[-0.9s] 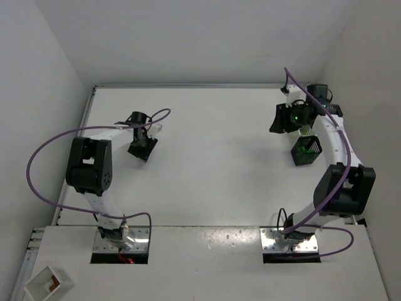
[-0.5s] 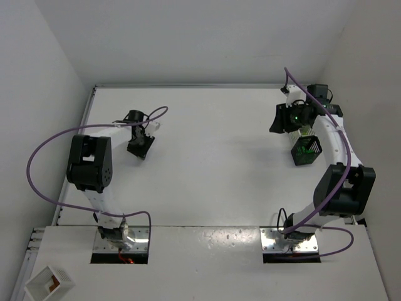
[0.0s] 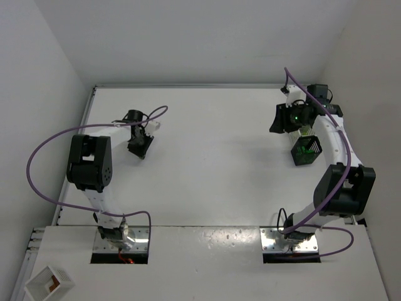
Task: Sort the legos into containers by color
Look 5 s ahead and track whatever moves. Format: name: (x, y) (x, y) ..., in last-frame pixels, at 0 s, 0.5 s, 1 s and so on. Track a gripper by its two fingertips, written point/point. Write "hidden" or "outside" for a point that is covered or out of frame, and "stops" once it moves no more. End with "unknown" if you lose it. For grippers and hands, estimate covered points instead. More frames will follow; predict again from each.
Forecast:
small green lego: (143, 157) (143, 157) (143, 158) hidden hidden (170, 149) (170, 151) (170, 152) hidden hidden hidden
robot's left gripper: (141, 156)/(144, 158) (140, 156)/(144, 158) (142, 157)/(144, 158) (160, 151)/(161, 151) (173, 142)/(173, 142) (172, 146)/(172, 146) (172, 149)/(172, 149) (172, 150)/(172, 150) (172, 151)/(172, 150) (172, 150)/(172, 150) (168, 149)/(170, 148)
robot's right gripper: (271, 130)/(276, 128) (271, 130)/(276, 129) (269, 130)/(275, 128) (239, 126)/(243, 124) (213, 133)/(217, 127) (182, 152)/(183, 144) (176, 153)/(176, 144) (171, 155)/(171, 145) (167, 154)/(167, 145) (167, 151)/(168, 148) (168, 149)/(168, 147)

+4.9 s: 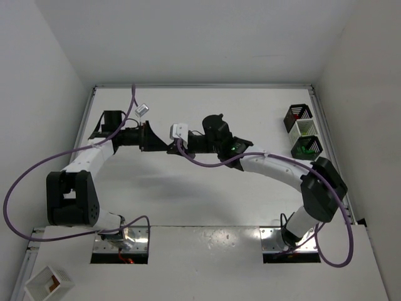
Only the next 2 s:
robot's left gripper: (169, 148)/(170, 148) (161, 146)/(163, 146) (142, 126)/(157, 130) (132, 122)/(153, 127) (130, 123)/(152, 127)
robot's right gripper: (168, 149)/(168, 147) (188, 161)/(189, 159) (239, 134)/(240, 132) (299, 118)/(301, 118) (303, 126)/(305, 126)

